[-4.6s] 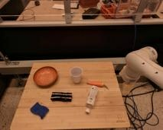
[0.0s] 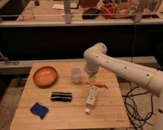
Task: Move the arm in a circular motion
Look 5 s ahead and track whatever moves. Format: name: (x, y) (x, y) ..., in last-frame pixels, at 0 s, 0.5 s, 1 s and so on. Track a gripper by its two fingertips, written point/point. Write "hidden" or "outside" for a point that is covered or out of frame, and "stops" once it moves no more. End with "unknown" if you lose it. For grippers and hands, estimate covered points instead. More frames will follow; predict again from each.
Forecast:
robot's right gripper: (92, 86)/(85, 71) (91, 87)/(85, 72) (94, 87)/(88, 72) (97, 87)/(91, 71) (103, 82)/(97, 68) (112, 91)/(107, 74) (110, 102)/(104, 83) (94, 106)/(86, 87) (79, 103)/(69, 87) (78, 91)/(68, 77) (88, 80)/(81, 67)

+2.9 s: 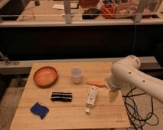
robot's right gripper: (111, 100)/(105, 82) (97, 106)/(90, 87) (81, 104)/(71, 88) (77, 93)/(67, 79) (85, 82)/(78, 68) (101, 78)/(96, 63) (110, 86)/(106, 69) (109, 101)/(104, 82) (95, 108)/(87, 88) (76, 105)/(66, 88) (74, 92)/(64, 77)

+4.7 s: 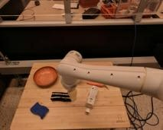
robot's right gripper: (74, 100)/(63, 84) (76, 86)/(67, 71) (87, 73)/(80, 60) (102, 73)/(97, 59) (115, 85)/(110, 69) (113, 101)/(107, 82) (95, 107)/(88, 88) (76, 106)/(66, 88) (69, 93)/(59, 78) (79, 80)/(71, 67) (93, 74)/(87, 62)

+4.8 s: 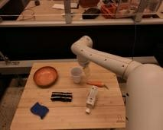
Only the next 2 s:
robot's right gripper: (88, 76)/(81, 63) (103, 74)/(98, 61) (115, 83)/(110, 67) (114, 98)/(107, 80) (95, 107)/(87, 87)

